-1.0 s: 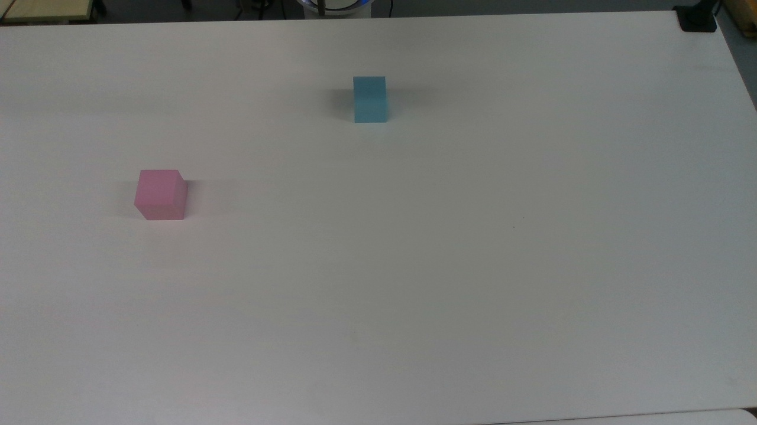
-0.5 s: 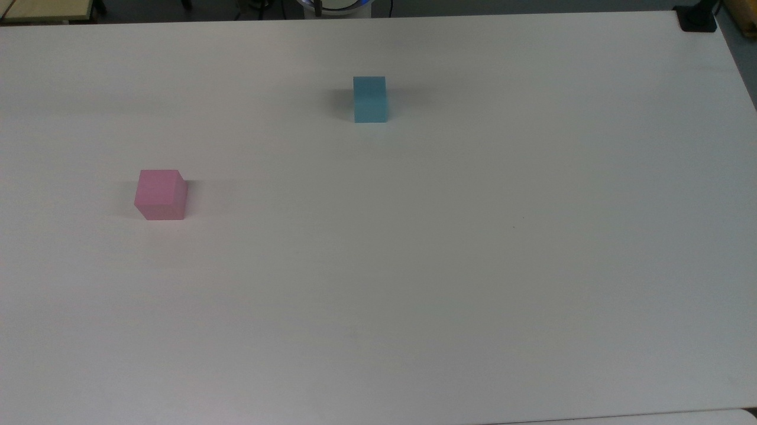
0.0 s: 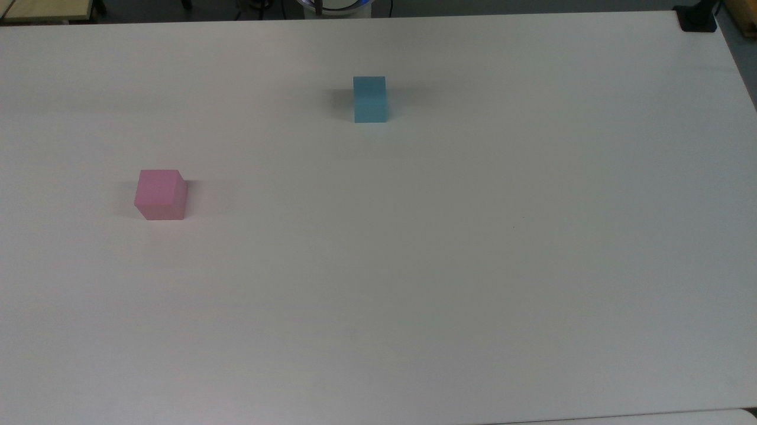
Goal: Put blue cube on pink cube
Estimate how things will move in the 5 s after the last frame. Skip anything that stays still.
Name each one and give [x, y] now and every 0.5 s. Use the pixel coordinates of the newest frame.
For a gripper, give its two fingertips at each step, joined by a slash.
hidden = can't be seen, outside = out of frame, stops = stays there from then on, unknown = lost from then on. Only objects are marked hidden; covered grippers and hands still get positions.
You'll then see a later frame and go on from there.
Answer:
blue cube: [370, 99] [370, 99] [370, 99] [370, 99] [370, 99] [370, 99] [371, 98] [371, 57] [371, 26] [307, 45] [205, 90]
gripper: [248, 7]/[315, 10] outside outside [347, 55]/[397, 53] [347, 86]/[394, 87] [351, 99]/[388, 100] [355, 101]/[385, 101] [352, 55]/[386, 57] [350, 17]/[388, 20] [281, 46]/[320, 49] [184, 89]/[224, 92]

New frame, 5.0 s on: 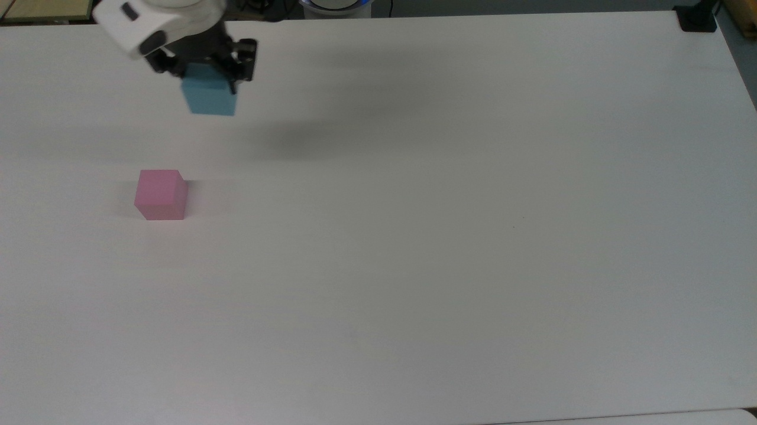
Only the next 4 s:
blue cube: [209, 86] [159, 128] [148, 160] [155, 171] [150, 176] stops
gripper: [190, 85]/[230, 89] [142, 126]/[181, 131] [133, 160]/[170, 165] [140, 170]/[176, 174] [135, 174]/[170, 179] [129, 174]/[170, 179] [117, 172]/[174, 179] [101, 134]/[166, 141] [211, 74]/[280, 83]

